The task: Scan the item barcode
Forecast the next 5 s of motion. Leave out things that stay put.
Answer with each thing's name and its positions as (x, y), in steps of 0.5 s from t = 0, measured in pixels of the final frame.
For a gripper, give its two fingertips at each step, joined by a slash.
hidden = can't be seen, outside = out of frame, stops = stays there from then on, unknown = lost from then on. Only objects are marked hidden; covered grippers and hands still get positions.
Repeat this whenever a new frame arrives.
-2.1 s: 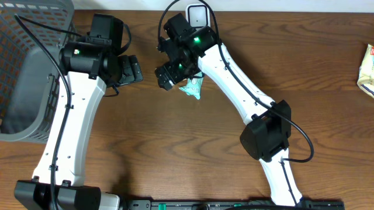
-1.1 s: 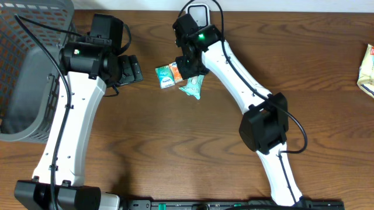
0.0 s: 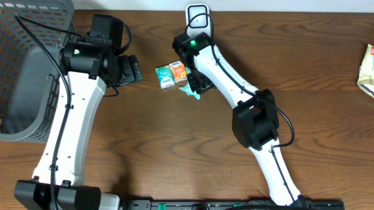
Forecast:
teal wipes packet: (193, 84) (193, 84) (197, 85) (219, 91) (227, 93) (228, 93) (228, 93) hidden hidden hidden hidden
robot's right gripper: (205, 91)/(214, 88) (190, 75)/(202, 71) (190, 75)/(193, 74) (220, 89)/(220, 89) (222, 88)/(234, 82) (215, 74)/(245, 65) (204, 80)/(232, 70) (211, 104)/(234, 93) (219, 101)/(240, 89) (222, 99)/(242, 89) (226, 99)/(246, 89)

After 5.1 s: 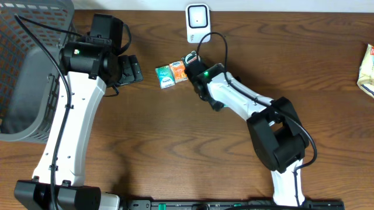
teal wipes packet: hidden hidden hidden hidden hidden (223, 109) (223, 109) (223, 109) (222, 109) (220, 109) (215, 100)
robot's right gripper: (224, 99)/(243, 89) (216, 98)/(235, 89) (228, 96)/(228, 96) (208, 95)/(208, 95) (211, 112)/(211, 112) (235, 93)/(248, 100) (224, 91)/(244, 95) (220, 93)/(239, 95) (218, 98)/(234, 99) (220, 108)/(220, 108) (211, 98)/(211, 98)

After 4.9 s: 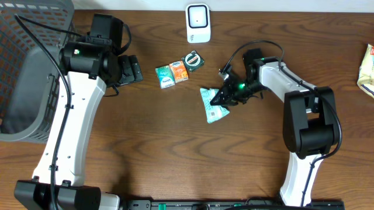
teal wipes packet: (214, 105) (220, 82) (223, 76) (223, 75) (222, 69) (221, 66) (219, 65) (217, 67) (212, 71) (212, 72) (210, 73)
robot's right gripper: (212, 103)/(212, 103) (219, 80)/(219, 80) (221, 76)/(221, 76) (221, 75)/(221, 75) (220, 63)/(220, 63) (220, 63)/(220, 63) (217, 65)/(217, 65) (214, 67)/(214, 67) (210, 70)/(210, 70) (210, 73)/(210, 73) (208, 73)/(209, 73)

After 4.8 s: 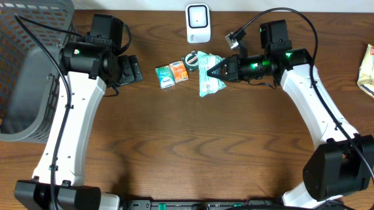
teal wipes packet: (210, 73) (210, 73) (210, 73) (210, 73) (209, 75) (208, 75) (218, 81) hidden hidden (227, 107) (226, 108)
robot's right gripper: (209, 73)/(209, 73) (208, 73)/(209, 73) (209, 73)/(209, 73) (209, 73)/(209, 73) (206, 75)/(206, 75) (207, 75)/(207, 75) (213, 78)/(213, 78) (235, 88)/(235, 88) (221, 110)/(234, 104) (221, 101)/(238, 94) (227, 108)/(227, 108)

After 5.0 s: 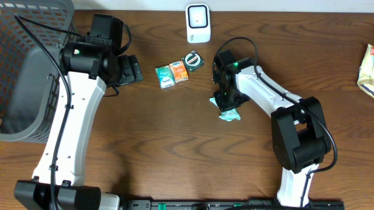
teal wipes packet: (226, 108) (224, 106) (224, 106) (224, 106) (223, 104) (221, 102) (220, 99) (220, 99) (219, 98) (215, 91) (206, 82)
robot's right gripper: (227, 108)/(227, 108) (224, 103)/(224, 103) (222, 89)/(222, 89) (219, 90)/(224, 88) (218, 106)/(228, 103) (217, 108)/(227, 105) (221, 102)/(221, 102) (214, 82)/(228, 78) (212, 103)/(231, 97) (220, 100)/(221, 100) (210, 61)/(210, 61)

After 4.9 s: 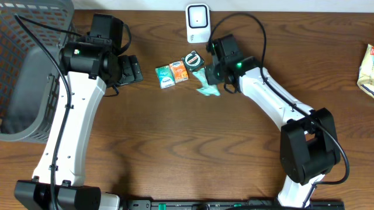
teal wipes packet: (206, 82) (203, 82) (201, 83) (205, 75) hidden hidden (206, 7) hidden hidden hidden (340, 74)
robot's right gripper: (212, 71)/(212, 71) (202, 67)/(220, 63) (196, 87)/(206, 85) (208, 78)/(209, 77) (207, 16)/(208, 16) outside (199, 7)/(200, 7) (293, 14)/(294, 14) (351, 57)/(356, 58) (307, 53)/(320, 58) (216, 48)/(238, 48)

